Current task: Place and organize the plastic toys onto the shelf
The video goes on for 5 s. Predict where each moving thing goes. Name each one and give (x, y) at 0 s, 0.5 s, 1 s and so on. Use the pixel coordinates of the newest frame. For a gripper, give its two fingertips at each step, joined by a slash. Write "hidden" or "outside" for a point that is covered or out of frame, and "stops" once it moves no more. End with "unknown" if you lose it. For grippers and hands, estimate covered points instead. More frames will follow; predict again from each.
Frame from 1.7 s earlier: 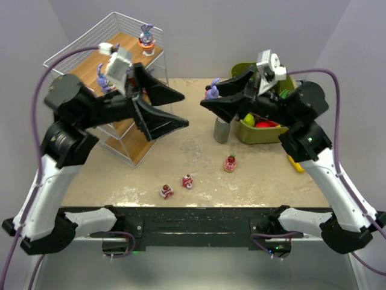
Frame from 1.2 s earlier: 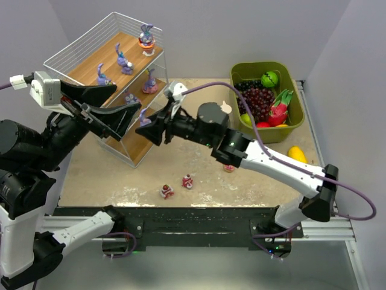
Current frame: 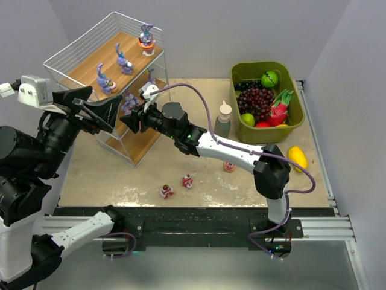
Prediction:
purple bunny figurine: (127, 109) (124, 111) (120, 113) (117, 118) (117, 118) (117, 118) (117, 118) (117, 119) (118, 120) hidden (118, 120)
robot's left gripper: (93, 86)/(121, 93) (93, 84)/(122, 91) (90, 85)/(120, 91) (88, 85)/(117, 91) (86, 86)/(116, 92) (87, 86)/(117, 91) (87, 86)/(117, 92) (88, 86)/(118, 92) (95, 93)/(125, 100) (106, 89)/(134, 97) (101, 85)/(131, 91)
robot's right gripper: (121, 118)/(128, 111) (118, 120)/(125, 113) (115, 120)/(122, 114) (109, 122)/(116, 116) (109, 123)/(115, 116) (109, 126)/(120, 115) (111, 128)/(125, 114) (120, 137)/(132, 121) (156, 159)/(168, 143) (164, 191)/(176, 178) (162, 189)/(171, 182)

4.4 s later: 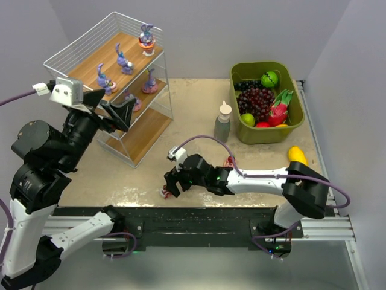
pink toy cake slice: (166, 192) (166, 192) (162, 178) (155, 153) (140, 151) (135, 148) (137, 154) (136, 154) (134, 154) stops
robot's left gripper: (106, 89)/(135, 97) (100, 85)/(130, 91) (104, 85)/(133, 90) (93, 85)/(123, 90) (91, 86)/(122, 90) (91, 85)/(123, 90) (90, 86)/(122, 90) stops
robot's right gripper: (166, 189)/(177, 176) (162, 190)/(172, 182) (158, 182)/(164, 178) (150, 149)/(155, 145) (138, 150)/(141, 144) (132, 148)/(135, 142) (134, 153)/(136, 147) (134, 154)/(137, 148) (131, 156)/(134, 149) (129, 158)/(135, 147) (132, 159)/(142, 145)

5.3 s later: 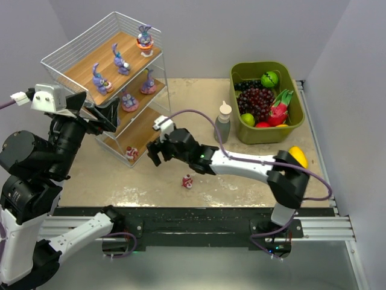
pink toy roll cake: (188, 181) (188, 181) hidden hidden hidden hidden hidden hidden hidden hidden (144, 137)
robot's left gripper: (87, 92)/(118, 96) (102, 91)/(132, 98) (110, 90)/(138, 99) (109, 90)/(138, 98) (104, 90)/(133, 97) (104, 90)/(134, 96) (106, 89)/(135, 95) (102, 90)/(132, 96) (101, 90)/(131, 96) stops
robot's right gripper: (148, 154)/(163, 142) (179, 180)/(195, 171) (181, 186)/(194, 177) (182, 182)/(189, 177) (159, 152)/(164, 146) (148, 142)/(152, 135) (142, 140)/(146, 134) (136, 140)/(140, 134) (138, 142)/(143, 134) (137, 144)/(146, 133) (139, 141)/(150, 129)

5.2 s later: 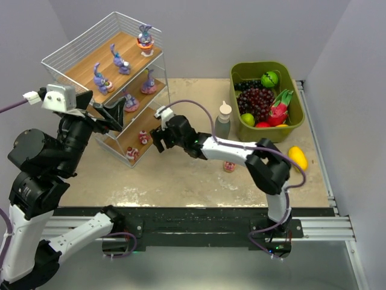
strawberry toy cupcake: (230, 164) (230, 164) hidden hidden hidden hidden hidden hidden (158, 127) (158, 127) hidden
robot's left gripper: (93, 91)/(124, 96) (93, 90)/(124, 96) (97, 89)/(127, 97) (103, 89)/(132, 96) (99, 89)/(129, 97) (89, 90)/(120, 97) (82, 92)/(113, 99) (82, 92)/(113, 98) (81, 91)/(112, 98) (80, 92)/(111, 98) (77, 92)/(108, 98)
robot's right gripper: (154, 142)/(168, 132) (194, 144)/(211, 143) (221, 158)/(238, 163) (225, 163)/(236, 165) (204, 157)/(213, 157) (157, 137)/(165, 133) (153, 130)/(160, 124) (154, 130)/(161, 124) (153, 129)/(164, 121) (155, 131)/(168, 122) (157, 129)/(167, 124)

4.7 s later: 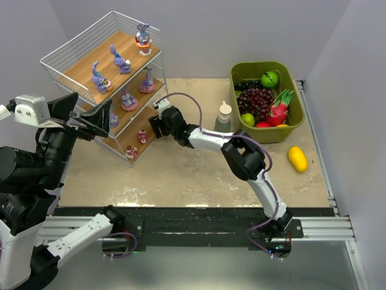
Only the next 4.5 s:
robot's left gripper: (78, 92)/(110, 98) (77, 92)/(108, 98) (76, 92)/(108, 98) (77, 93)/(108, 98) (76, 93)/(108, 98) (74, 93)/(106, 98) (74, 93)/(105, 98) (73, 93)/(105, 98) (71, 96)/(102, 100) (30, 100)/(64, 97)
robot's right gripper: (155, 129)/(168, 121) (158, 129)/(166, 124) (158, 125)/(163, 122) (157, 127)/(164, 123) (156, 121)/(165, 117) (164, 128)/(164, 128) (165, 129)/(165, 129) (163, 127)/(163, 127) (167, 130)/(167, 130) (166, 113)/(186, 110)

